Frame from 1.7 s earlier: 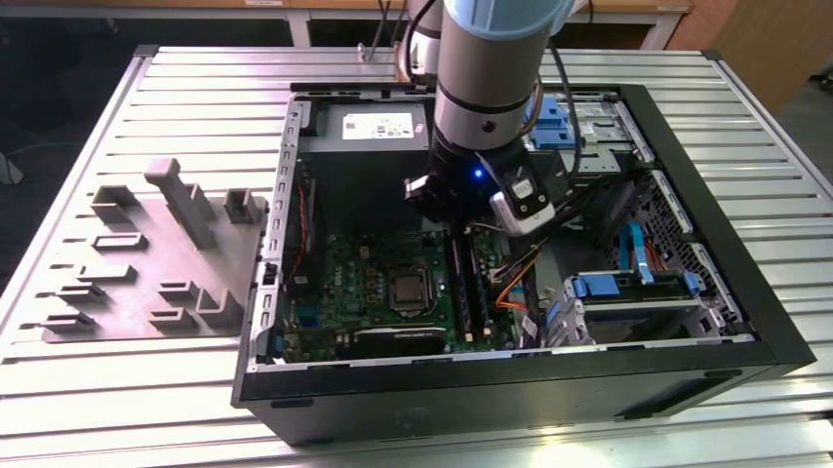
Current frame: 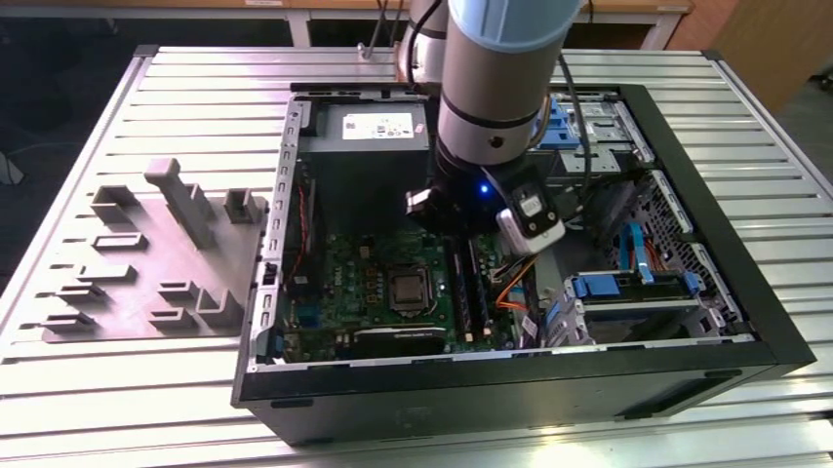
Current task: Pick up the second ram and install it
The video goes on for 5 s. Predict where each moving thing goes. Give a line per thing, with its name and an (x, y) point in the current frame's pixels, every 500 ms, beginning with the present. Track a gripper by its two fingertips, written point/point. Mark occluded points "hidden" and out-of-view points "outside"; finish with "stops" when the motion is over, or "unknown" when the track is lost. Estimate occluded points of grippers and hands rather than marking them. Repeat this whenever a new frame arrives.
gripper: (454, 248)/(454, 248) (455, 259)/(455, 259) (457, 270)/(457, 270) (459, 279)/(459, 280) (460, 286)/(460, 286) (460, 290)/(460, 290) (460, 292)/(460, 292) stops

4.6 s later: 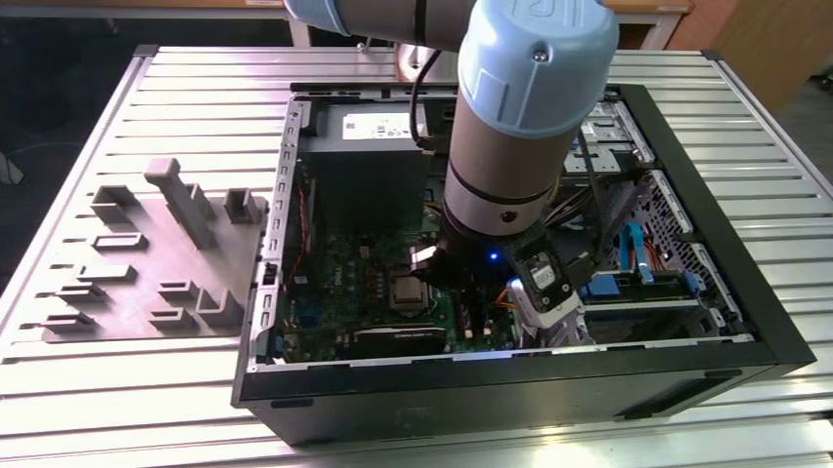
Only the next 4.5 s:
gripper: (459, 298)/(459, 298) (459, 299)/(459, 299) (459, 299)/(459, 299) (460, 295)/(460, 295) (461, 291)/(461, 291) (461, 291)/(461, 291) (460, 284)/(460, 284) (458, 273)/(458, 273) (457, 266)/(457, 266) (457, 265)/(457, 265)

